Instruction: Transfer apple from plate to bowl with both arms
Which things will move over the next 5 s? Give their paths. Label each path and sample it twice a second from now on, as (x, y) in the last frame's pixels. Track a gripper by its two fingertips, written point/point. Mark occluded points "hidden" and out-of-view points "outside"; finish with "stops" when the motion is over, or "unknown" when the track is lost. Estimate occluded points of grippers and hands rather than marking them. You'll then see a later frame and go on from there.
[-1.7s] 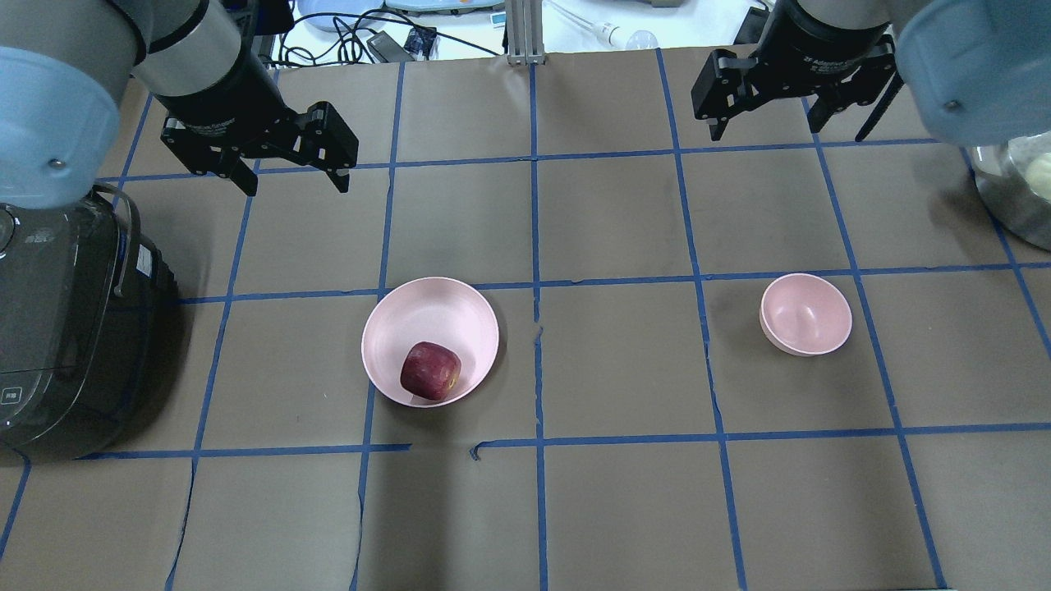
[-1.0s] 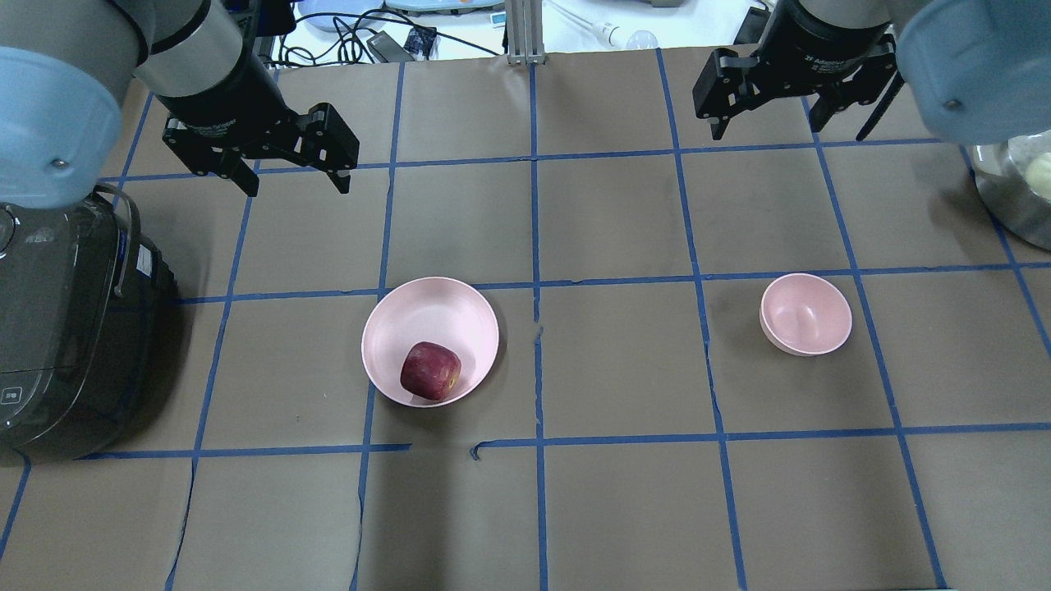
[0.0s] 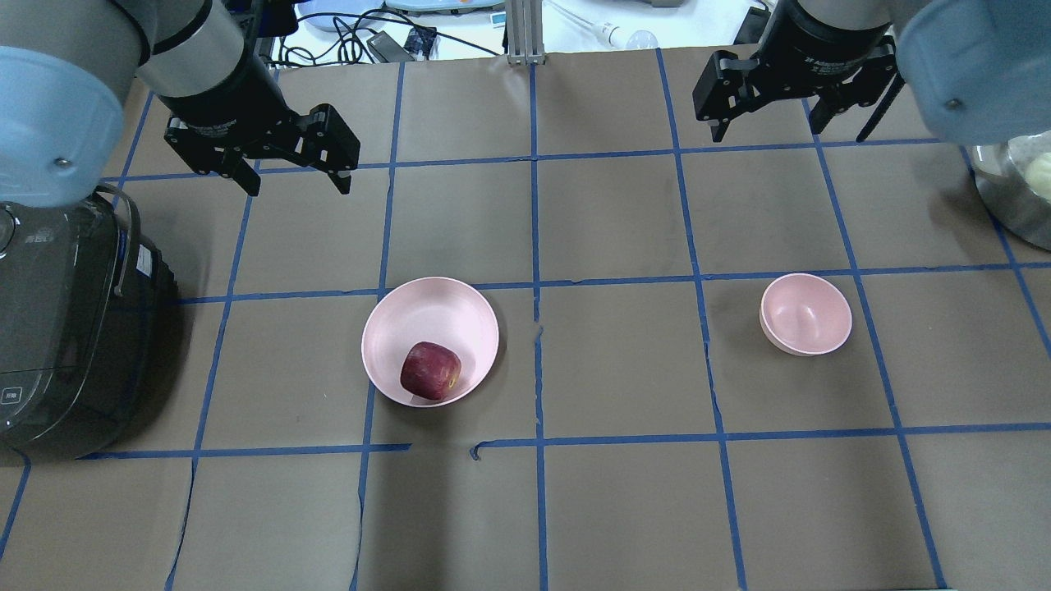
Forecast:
red apple: (430, 371) (430, 371) (430, 371) (430, 371) (430, 371) (430, 371) (430, 371) (429, 372) (426, 373) (422, 371) (419, 347)
small pink bowl: (805, 314) (805, 314) (805, 314) (805, 314) (805, 314) (805, 314) (805, 314) (805, 314) (796, 308) (773, 287) (701, 294)
robot's left gripper: (260, 189)/(344, 186) (261, 190)/(344, 187) (261, 191)/(344, 189) (269, 195)/(352, 193) (345, 249)/(419, 261) (395, 308)/(458, 327) (400, 333)/(458, 354) (403, 348)/(459, 373) (407, 354)/(460, 380) (407, 353)/(457, 378) (404, 340)/(445, 360)
robot's right gripper: (722, 130)/(811, 125) (722, 131)/(811, 126) (723, 131)/(811, 126) (733, 127)/(822, 123) (809, 121)/(900, 121) (886, 153)/(971, 152) (844, 233)/(913, 233) (804, 297)/(860, 298) (823, 304)/(830, 304) (818, 282)/(822, 282) (729, 278)/(732, 279)

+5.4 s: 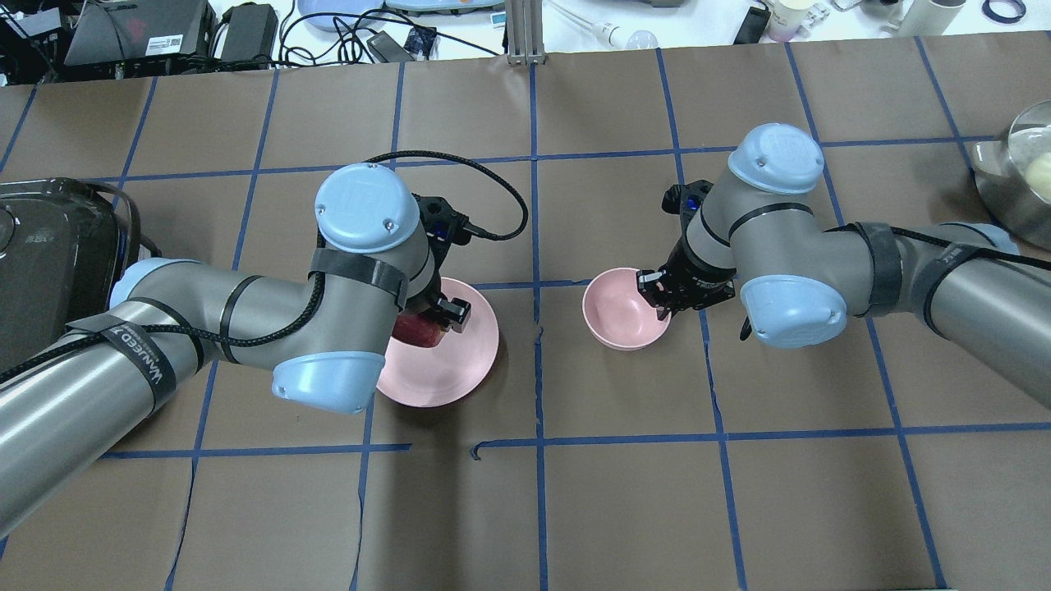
red apple: (417, 320) (429, 307) (474, 298) (538, 288) (597, 280) (606, 294) (615, 307) stops
robot's left gripper: (401, 306)/(445, 325) (412, 294)/(460, 304) (443, 281)/(493, 276) (502, 266)/(551, 252) (564, 282)/(610, 266) (585, 295)/(632, 286) (592, 309)/(639, 303) (590, 315)/(638, 309) (587, 314)/(638, 307) (555, 271)/(610, 266) (457, 216)/(519, 220)
robot's right gripper: (668, 302)/(671, 302) (657, 290)/(690, 292) (714, 194)/(786, 196) (779, 128)/(874, 126) (773, 131)/(869, 130) (757, 115)/(852, 118) stops

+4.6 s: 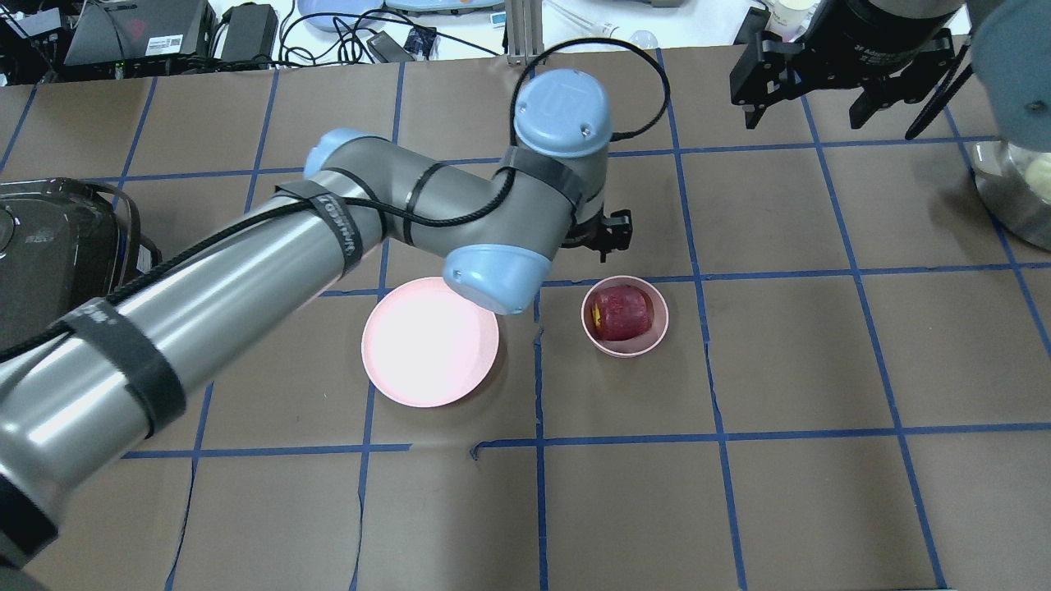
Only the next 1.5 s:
robot's left gripper: (538, 257)/(594, 252) (430, 209)/(493, 214) (298, 182)/(369, 182) (245, 178)/(330, 175)

